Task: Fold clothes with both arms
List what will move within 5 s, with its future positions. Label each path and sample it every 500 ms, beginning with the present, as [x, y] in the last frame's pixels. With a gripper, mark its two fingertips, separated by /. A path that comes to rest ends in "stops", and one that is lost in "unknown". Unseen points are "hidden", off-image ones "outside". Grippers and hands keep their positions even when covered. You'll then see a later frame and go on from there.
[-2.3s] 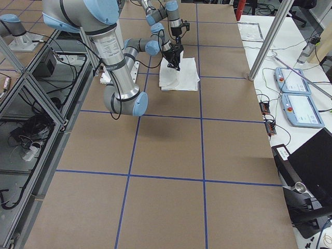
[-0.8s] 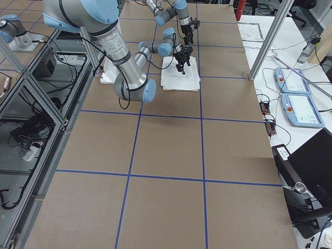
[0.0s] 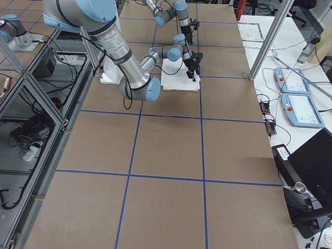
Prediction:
robot's right gripper: [198, 75]/[194, 81] [196, 80]/[195, 82] [195, 81]/[194, 83] [195, 81]/[195, 81] [193, 79]/[193, 79] [194, 76]/[192, 81] [196, 77]/[193, 82] [194, 79]/[192, 83] [191, 81]/[191, 82] [193, 82]/[193, 82] [197, 83]/[197, 83]

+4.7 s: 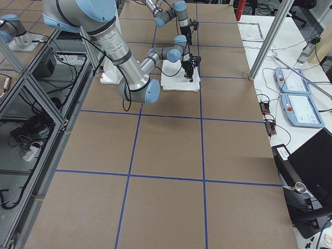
robot's left gripper: [191, 46]/[188, 51] [190, 46]/[188, 51] [190, 43]/[187, 48] [189, 27]/[184, 32] [189, 12]/[185, 16] [185, 3]/[182, 7] outside/[177, 3] outside/[174, 1] stops
robot's right gripper: [194, 82]/[194, 82] [197, 83]/[197, 84] [201, 78]/[198, 84] [200, 85]/[201, 95] [195, 124]/[200, 137] [174, 156]/[175, 173] [169, 160]/[169, 178] [169, 160]/[169, 178] [170, 159]/[169, 177] [171, 155]/[172, 173] [172, 155]/[172, 172]

